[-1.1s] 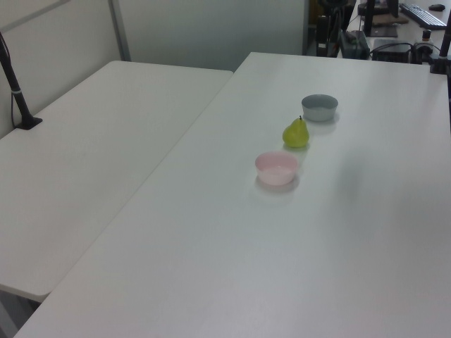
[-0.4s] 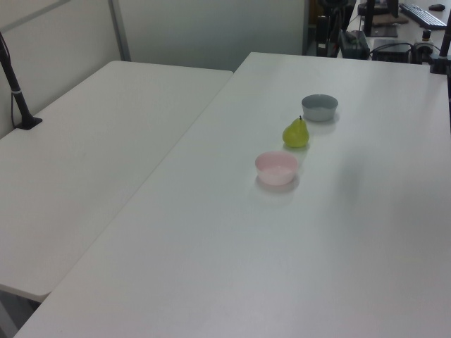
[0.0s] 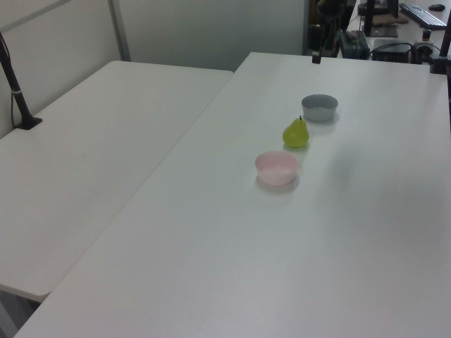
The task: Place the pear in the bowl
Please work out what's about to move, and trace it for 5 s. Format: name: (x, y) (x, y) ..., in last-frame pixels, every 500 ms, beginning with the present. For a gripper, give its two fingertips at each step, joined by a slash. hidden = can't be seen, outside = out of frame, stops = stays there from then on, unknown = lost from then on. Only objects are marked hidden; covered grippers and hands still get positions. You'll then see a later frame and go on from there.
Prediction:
green pear: (296, 134) (296, 134) (296, 134) (296, 134) (296, 133) (296, 123) (298, 101) (287, 120) (278, 146) (274, 155) (272, 161)
gripper: (328, 50)/(317, 63) (318, 83)/(308, 97) (309, 114)/(301, 129) (306, 124)/(298, 140) (302, 129)/(296, 141) (301, 121)/(295, 132) (307, 92)/(301, 102) (295, 113)/(289, 124) (282, 141)/(276, 154) (282, 151)/(276, 164) (280, 149)/(271, 166)

